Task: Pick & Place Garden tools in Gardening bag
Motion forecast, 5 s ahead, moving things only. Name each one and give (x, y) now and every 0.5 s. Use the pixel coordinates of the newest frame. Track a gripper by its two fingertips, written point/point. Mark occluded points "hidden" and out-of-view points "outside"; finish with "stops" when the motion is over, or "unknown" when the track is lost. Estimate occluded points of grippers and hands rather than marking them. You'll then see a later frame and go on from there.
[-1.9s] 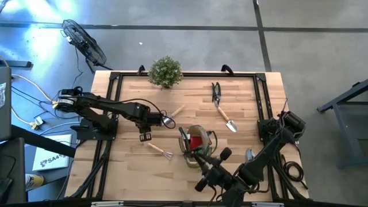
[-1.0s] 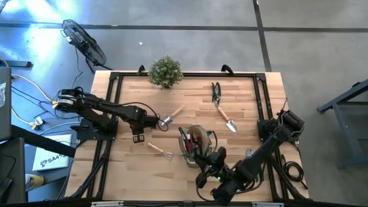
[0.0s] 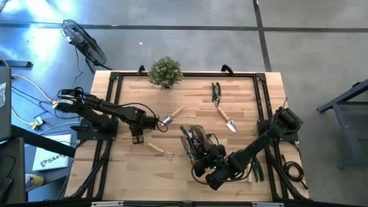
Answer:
green-handled pruning shears: (188, 140) (188, 140) (186, 142) (183, 144) stops
robot's right gripper: (197, 154)/(198, 154) (198, 159)/(198, 158) (197, 163)/(200, 161) (195, 162)/(200, 158) (195, 160)/(200, 155) (204, 170)/(207, 163) (235, 177)/(241, 172) (247, 179)/(255, 176) (241, 187)/(249, 184) (243, 184)/(251, 182) (254, 188)/(263, 186)

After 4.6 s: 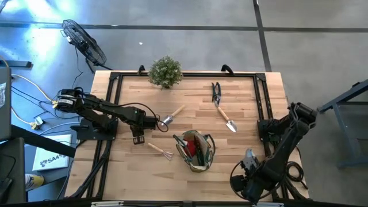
green-handled garden snips: (256, 166) (256, 166) (256, 166) (256, 166) (256, 165) (255, 164) (255, 164) (255, 163) (255, 163) (229, 180) (211, 190)
narrow wooden-handled trowel: (250, 165) (250, 165) (250, 165) (250, 165) (250, 165) (250, 165) (246, 165) (243, 165) (240, 166) stops
robot's right gripper: (243, 184)/(251, 182) (258, 187)/(268, 185) (256, 180)/(265, 179) (254, 181)/(263, 179) (253, 180)/(261, 179) (252, 180)/(260, 178) (253, 179)/(258, 178) (256, 177)/(257, 177) (262, 176)/(263, 176) (233, 194)/(234, 193) outside

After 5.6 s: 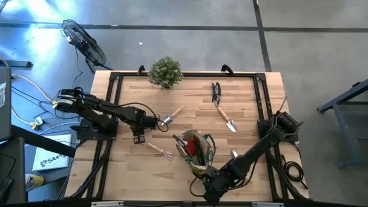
green canvas gardening bag: (197, 151) (202, 142) stops
green-handled pruning shears: (182, 145) (189, 148) (193, 151) stops
green-handled garden snips: (202, 176) (224, 171) (237, 174) (231, 164) (234, 165) hidden hidden hidden hidden hidden (237, 160)
robot's right gripper: (216, 195)/(217, 194) (233, 185)/(234, 185) (248, 185)/(249, 184) (243, 173)/(244, 172) (248, 176)/(248, 175) (241, 170)/(242, 169) (245, 175)/(246, 174) (243, 171)/(244, 171) (238, 166)/(239, 166) stops

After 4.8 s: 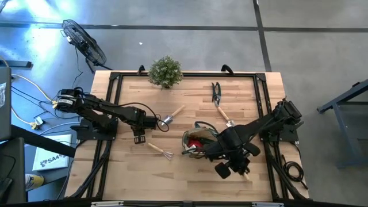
green canvas gardening bag: (203, 141) (202, 141) (200, 141) (200, 141) (197, 140) (193, 139) (188, 137) (186, 137) (191, 138) (197, 138) (199, 139)
green-handled pruning shears: (193, 150) (192, 150) (191, 150) (190, 151) (188, 150) (184, 149) (178, 148) (176, 148) (182, 148) (187, 148) (190, 149)
green-handled garden snips: (239, 163) (235, 157) (232, 152) (229, 149) (225, 145) (218, 142) (211, 142) (208, 141) (213, 141) (217, 141) (221, 141)
robot's right gripper: (242, 173)/(242, 172) (234, 163)/(235, 163) (236, 162)/(237, 162) (232, 158)/(233, 157) (226, 152)/(227, 151) (217, 151)/(218, 151) (210, 150)/(211, 150) (207, 148)/(208, 149) (204, 145)/(205, 145) (218, 149)/(220, 149) (228, 152)/(229, 152)

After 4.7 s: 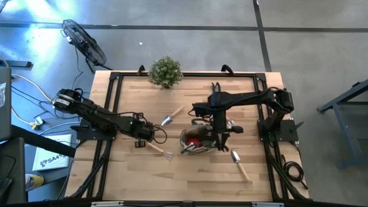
green canvas gardening bag: (200, 139) (198, 139) (197, 139) (194, 139) (193, 139) (196, 139) (205, 142) (216, 146) (211, 143) (208, 137) (207, 134)
green-handled pruning shears: (190, 148) (190, 149) (191, 149) (190, 149) (190, 149) (190, 149) (194, 148) (200, 147) (196, 139) (194, 133) (193, 128)
green-handled garden snips: (219, 141) (223, 141) (227, 140) (225, 136) (225, 136) (227, 141) (230, 149) (235, 159) (226, 154) (221, 149) (218, 145)
robot's right gripper: (220, 151)/(221, 151) (228, 150)/(229, 150) (230, 149)/(231, 149) (227, 146)/(228, 145) (228, 146)/(229, 145) (229, 148)/(230, 147) (243, 176)/(244, 175) (236, 169)/(237, 169) (226, 164)/(227, 164) (222, 157)/(223, 157) (220, 153)/(221, 153)

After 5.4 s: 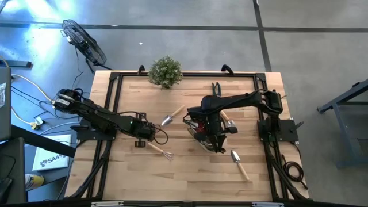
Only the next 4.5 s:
robot's left gripper: (145, 129)/(145, 132) (146, 128)/(145, 132) (146, 128)/(145, 132) (146, 129)/(146, 132) (146, 129)/(146, 133) (147, 131)/(147, 135) (149, 136)/(149, 139) stops
robot's right gripper: (218, 152)/(220, 152) (215, 151)/(219, 150) (214, 146)/(223, 145) (221, 128)/(228, 128) (216, 143)/(221, 142) (214, 177)/(214, 177) (214, 154)/(214, 154) (212, 147)/(212, 147) (210, 141)/(210, 141) (199, 134)/(199, 134)

